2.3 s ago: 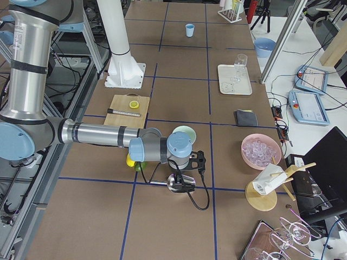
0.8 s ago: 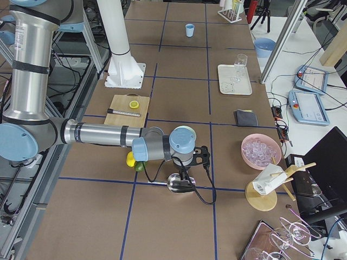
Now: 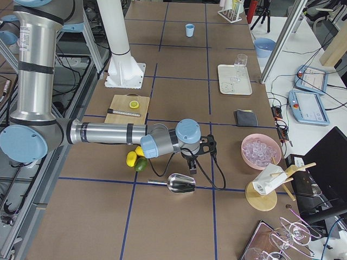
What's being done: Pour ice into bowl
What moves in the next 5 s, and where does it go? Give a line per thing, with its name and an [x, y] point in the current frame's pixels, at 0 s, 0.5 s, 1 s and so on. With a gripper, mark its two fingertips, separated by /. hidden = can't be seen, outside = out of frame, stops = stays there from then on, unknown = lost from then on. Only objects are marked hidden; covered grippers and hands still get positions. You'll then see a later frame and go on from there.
light green bowl: hidden [184, 136] [184, 136] [184, 136] [185, 131] [188, 119] [191, 107] [191, 91] [189, 75] [188, 71] [187, 67]
robot's right gripper: [190, 152]/[192, 170] [189, 131]/[191, 146] [187, 132]/[187, 145] [186, 140]/[186, 151] [185, 143]/[185, 149] [185, 144]/[185, 144] [188, 125]/[188, 126] [192, 98]/[192, 99] [187, 80]/[187, 81] [185, 74]/[185, 75] [185, 72]/[185, 73]

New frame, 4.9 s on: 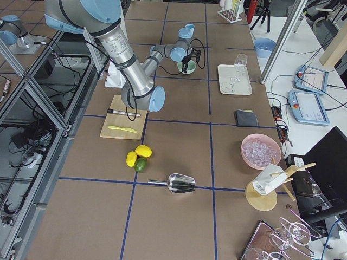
robot's left gripper: outside outside outside outside outside outside outside outside outside [199, 2]/[196, 6] [197, 10]/[195, 15]
robot's right gripper: [185, 73]/[185, 73] [185, 72]/[185, 73] [186, 72]/[185, 74] [192, 65]/[190, 73] [198, 67]/[198, 77] [209, 91]/[214, 103] [208, 127]/[215, 142] [196, 148]/[202, 166] [192, 153]/[197, 171] [190, 155]/[195, 173] [190, 155]/[194, 173]

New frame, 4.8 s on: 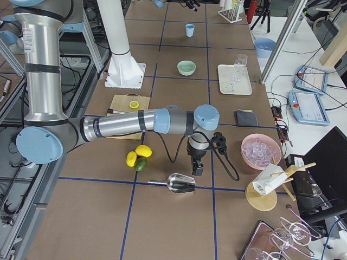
robot's left gripper: [198, 8]/[195, 13] [196, 11]/[194, 15] [196, 12]/[194, 16] [197, 13]/[195, 17] [197, 12]/[195, 16] [197, 13]/[195, 17] [198, 13]/[196, 17] [197, 13]/[197, 18] [192, 19]/[192, 24] [189, 22]/[189, 27] [188, 25]/[187, 30]
robot's right gripper: [190, 155]/[194, 173] [192, 153]/[197, 171] [195, 150]/[200, 168] [195, 150]/[199, 168] [195, 149]/[199, 167] [195, 148]/[199, 165] [196, 145]/[201, 162] stops

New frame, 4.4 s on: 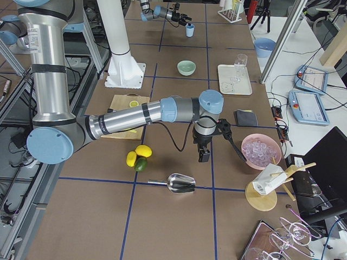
robot's left gripper: [190, 21]/[189, 26] [188, 25]/[187, 30] [188, 24]/[187, 30] [188, 24]/[187, 29] [188, 22]/[187, 27] [188, 22]/[187, 27] [188, 24]/[186, 29] [188, 27]/[187, 33] stops

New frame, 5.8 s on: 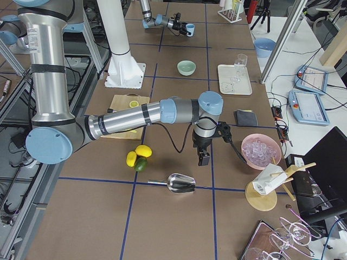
light blue cup: [190, 30] [190, 30] [190, 30] [192, 29] [193, 29] [194, 31] [197, 36] [199, 42] [197, 46] [192, 48] [187, 51]
clear ice cubes: hidden hidden hidden hidden hidden hidden hidden [200, 44] [197, 46] [192, 49] [187, 52]
robot's left gripper: [190, 29]/[189, 35] [191, 30]/[190, 36] [191, 31]/[190, 37] [191, 33]/[191, 37] [194, 32]/[192, 36] [198, 33]/[196, 39] [202, 39]/[199, 46] [204, 44]/[201, 51] [204, 44]/[200, 52] [197, 48]/[194, 55] [193, 47]/[190, 54]
robot's right gripper: [195, 148]/[201, 164] [196, 148]/[201, 165] [196, 148]/[201, 164] [196, 147]/[201, 164] [196, 148]/[201, 165] [196, 149]/[200, 166] [193, 151]/[197, 169] [189, 157]/[191, 175] [187, 159]/[189, 177] [186, 161]/[188, 179] [186, 163]/[187, 181]

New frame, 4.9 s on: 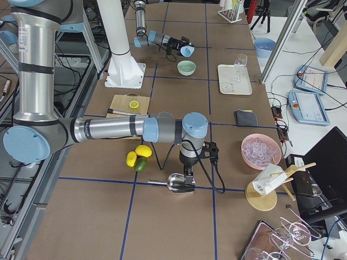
light blue cup: [187, 51] [188, 50] [189, 49] [190, 49] [190, 48] [193, 44] [195, 39] [197, 31] [199, 24] [200, 20] [201, 18]
clear ice cubes: [187, 52] [188, 52] [188, 58] [186, 69] stops
robot's left gripper: [193, 47]/[190, 54] [193, 45]/[191, 51] [195, 45]/[193, 50] [195, 45]/[193, 50] [195, 44]/[194, 49] [197, 40]/[196, 46] [205, 39]/[202, 46] [207, 35]/[202, 41] [203, 28]/[199, 33] [202, 23]/[201, 27] [202, 22]/[201, 25]
robot's right gripper: [186, 163]/[187, 181] [186, 163]/[186, 182] [186, 164]/[186, 183] [186, 164]/[186, 183] [186, 164]/[186, 183] [187, 165]/[186, 184] [185, 167]/[185, 186] stops

